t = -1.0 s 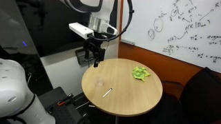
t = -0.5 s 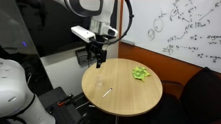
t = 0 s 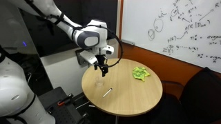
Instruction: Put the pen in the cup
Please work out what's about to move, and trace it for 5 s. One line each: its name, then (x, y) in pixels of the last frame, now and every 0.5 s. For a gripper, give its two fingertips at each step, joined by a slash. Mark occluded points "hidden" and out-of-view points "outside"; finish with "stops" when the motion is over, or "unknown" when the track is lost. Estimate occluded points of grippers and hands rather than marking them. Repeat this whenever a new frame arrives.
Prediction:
white pen with black tip: (107, 93) (107, 93) (107, 93) (107, 93) (107, 93) (107, 93) (107, 93) (108, 92) (109, 85) (107, 80) (103, 76)
gripper: (104, 76)/(97, 70) (104, 82)/(98, 77) (105, 84)/(99, 79) (105, 85)/(99, 80) (110, 87)/(104, 82) (113, 91)/(106, 87) (114, 92)/(109, 90) (111, 91)/(110, 90) (114, 84)/(113, 84) (108, 76)/(107, 75) (105, 73)/(104, 73)

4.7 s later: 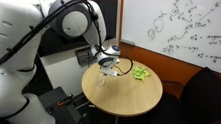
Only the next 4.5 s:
white pen with black tip: (104, 79) (102, 74) (102, 72) (101, 71) (97, 71) hidden hidden hidden (99, 80) (99, 80)
gripper: (106, 75)/(105, 75) (104, 71)/(103, 70) (104, 70)/(102, 70) (102, 67)/(101, 67) (98, 67)/(96, 67) (99, 67)/(98, 67) (102, 69)/(100, 69) (103, 71)/(99, 71) (101, 70)/(93, 69) (98, 70)/(90, 68)

